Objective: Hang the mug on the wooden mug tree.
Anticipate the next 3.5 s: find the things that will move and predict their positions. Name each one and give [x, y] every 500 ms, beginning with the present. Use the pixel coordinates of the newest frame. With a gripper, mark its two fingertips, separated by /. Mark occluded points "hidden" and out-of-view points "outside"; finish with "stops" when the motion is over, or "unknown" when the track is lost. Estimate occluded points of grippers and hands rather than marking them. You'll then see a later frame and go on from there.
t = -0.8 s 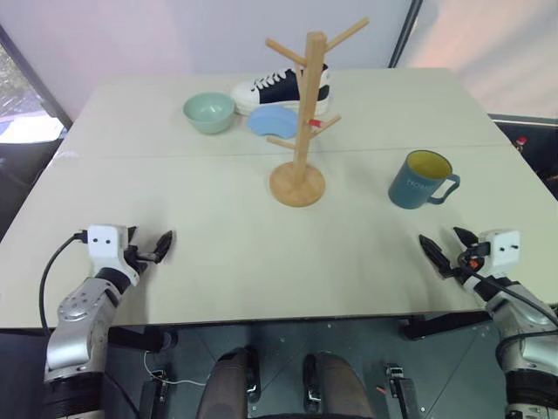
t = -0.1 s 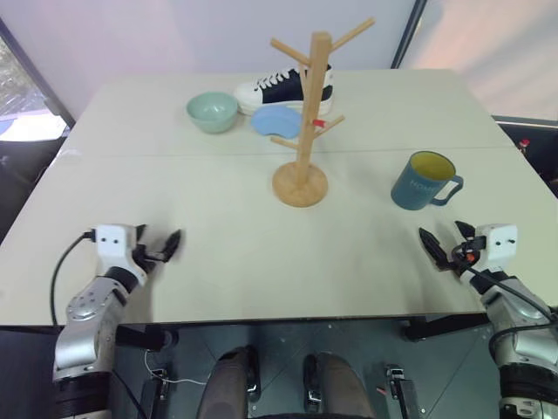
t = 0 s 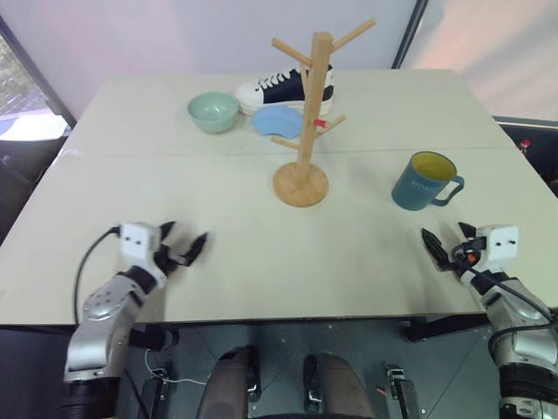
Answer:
teal mug with yellow interior: [424, 180] [424, 180] [414, 182] [389, 188] [347, 187] [325, 164] [309, 152] [306, 153]
left gripper: [175, 221]/[208, 232] [249, 226]/[273, 256] [273, 222]/[294, 259] [259, 212]/[283, 246] [238, 200]/[264, 231] [232, 177]/[261, 211] [231, 162]/[261, 198] [230, 158]/[261, 194]
right gripper: [422, 228]/[459, 222] [433, 210]/[471, 207] [427, 194]/[461, 194] [408, 185]/[425, 182] [369, 164]/[372, 159] [343, 136]/[345, 131] [326, 122]/[328, 116] [331, 120]/[342, 97]

